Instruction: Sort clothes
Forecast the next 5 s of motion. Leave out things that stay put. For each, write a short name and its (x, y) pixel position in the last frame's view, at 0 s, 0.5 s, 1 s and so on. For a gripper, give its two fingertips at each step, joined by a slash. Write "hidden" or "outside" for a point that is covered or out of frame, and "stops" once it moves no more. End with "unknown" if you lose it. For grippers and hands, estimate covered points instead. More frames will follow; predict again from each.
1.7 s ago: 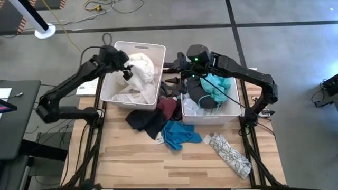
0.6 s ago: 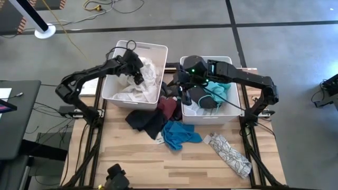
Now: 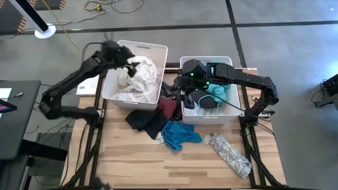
robot's left gripper: (135, 56)/(140, 63) (126, 66)/(126, 76) (131, 95)/(127, 105) (143, 121)/(136, 130) (151, 136)/(144, 144) (159, 144)/(152, 151) (165, 145)/(160, 153) (174, 136)/(170, 144) (173, 137)/(171, 142) (178, 132)/(174, 142) (180, 126)/(176, 137)
robot's right gripper: (172, 100)/(170, 92) (179, 102)/(178, 93) (191, 121)/(188, 113) (200, 141)/(196, 132) (207, 151)/(207, 142) (221, 160)/(223, 152) (228, 160)/(233, 154) (221, 157)/(226, 150) (204, 153)/(208, 145) (202, 150)/(205, 143) (201, 150)/(204, 142)

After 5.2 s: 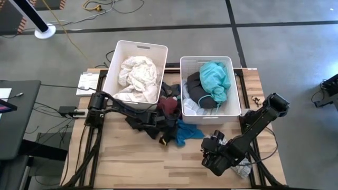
blue garment: (185, 132) (187, 136) (179, 136) (173, 131) (168, 128) (165, 129) (161, 129) (161, 128) (163, 123) (168, 105) (187, 81)
robot's left gripper: (179, 129)/(174, 139) (175, 137)/(175, 139) (174, 135)/(174, 137) (169, 128)/(168, 129) (167, 127)/(166, 129) (166, 128)/(166, 130) (166, 129)/(165, 131) (165, 130)/(164, 132) (164, 124)/(163, 127) (155, 110)/(153, 117) (140, 108)/(139, 117)
robot's right gripper: (200, 150)/(204, 142) (199, 150)/(202, 142) (196, 152)/(199, 143) (188, 144)/(192, 136) (174, 132)/(178, 123) (165, 134)/(168, 125) (159, 130)/(162, 120) (158, 125)/(159, 122) (160, 121)/(160, 121) (167, 99)/(167, 98) (189, 73)/(189, 72)

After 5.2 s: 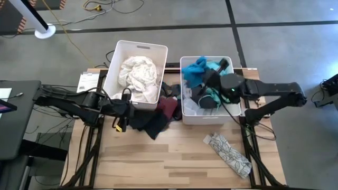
blue garment: (195, 72) (201, 78) (202, 92) (202, 97) (201, 100) (200, 103) (199, 105) (199, 107) stops
dark navy garment: (147, 122) (147, 122) (147, 122) (147, 122) (147, 122) (147, 122) (149, 124) (151, 127) (153, 130) (151, 129) (149, 127)
robot's left gripper: (138, 111)/(137, 120) (141, 116)/(140, 125) (139, 117)/(138, 126) (131, 127)/(129, 136) (131, 130)/(131, 138) (134, 126)/(134, 133) (138, 124)/(139, 130) (138, 129)/(138, 129) (138, 129)/(138, 129) (139, 124)/(139, 124) (138, 120)/(138, 120)
robot's right gripper: (198, 68)/(198, 67) (199, 76)/(200, 75) (194, 88)/(195, 87) (194, 94)/(194, 93) (195, 98)/(195, 97) (193, 102)/(195, 99) (192, 108)/(195, 102) (195, 108)/(197, 102) (189, 114)/(190, 107) (175, 135)/(174, 127) (161, 133)/(160, 125)

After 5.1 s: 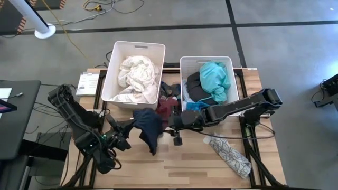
dark navy garment: (148, 127) (142, 132) (136, 136) (137, 144) (141, 144) (144, 143) (144, 142) (147, 136) (155, 124) (163, 111) (174, 99)
robot's left gripper: (137, 120)/(137, 120) (128, 122)/(128, 122) (119, 127)/(119, 127) (122, 134)/(122, 134) (129, 127)/(129, 127) (135, 127)/(135, 127) (135, 125)/(135, 125) (130, 118)/(130, 122) (126, 118)/(128, 127) (131, 124)/(132, 133) (134, 128)/(136, 138)
robot's right gripper: (159, 131)/(159, 123) (156, 127)/(156, 120) (152, 126)/(151, 119) (149, 130)/(147, 124) (155, 144)/(150, 138) (153, 144)/(150, 139) (151, 141)/(151, 140) (151, 140)/(151, 140) (159, 132)/(159, 132) (169, 102)/(169, 102) (180, 73)/(180, 73)

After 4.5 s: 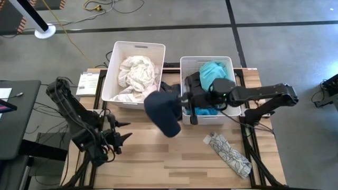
dark navy garment: (163, 111) (174, 99) (185, 87) (192, 77) (194, 75) (193, 78) stops
robot's left gripper: (131, 124)/(132, 133) (134, 128)/(136, 138) (136, 130)/(137, 139) (136, 130)/(137, 139) (136, 130)/(137, 139) (136, 130)/(138, 139) (136, 130)/(138, 139) (136, 130)/(138, 139) (136, 130)/(138, 139) (137, 127)/(139, 136) (143, 128)/(144, 137)
robot's right gripper: (169, 102)/(169, 102) (180, 73)/(180, 73) (190, 65)/(190, 65) (203, 61)/(203, 61) (197, 65)/(197, 65) (186, 80)/(186, 80) (185, 88)/(185, 88) (184, 84)/(186, 82) (187, 87)/(189, 82) (194, 114)/(193, 107) (205, 145)/(204, 138)

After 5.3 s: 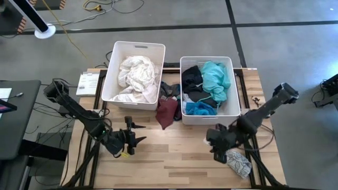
gray and white patterned cloth: (230, 155) (230, 155) (226, 155) (222, 155) (217, 155) (198, 151) (179, 146) (170, 148) (165, 149) (160, 143) (162, 149)
robot's left gripper: (146, 127)/(147, 136) (151, 127)/(150, 137) (151, 129)/(150, 138) (151, 129)/(151, 138) (151, 129)/(150, 138) (152, 131)/(151, 140) (155, 133)/(153, 142) (156, 132)/(154, 146) (155, 137)/(150, 152) (159, 137)/(152, 153) (165, 143)/(158, 157)
robot's right gripper: (210, 153)/(211, 146) (226, 148)/(232, 139) (226, 153)/(233, 146) (220, 156)/(226, 149) (211, 154)/(211, 153) (190, 152)/(190, 151) (177, 148)/(177, 147) (173, 151)/(173, 150) (167, 149)/(166, 148) (162, 143)/(161, 141) (157, 145)/(156, 143)

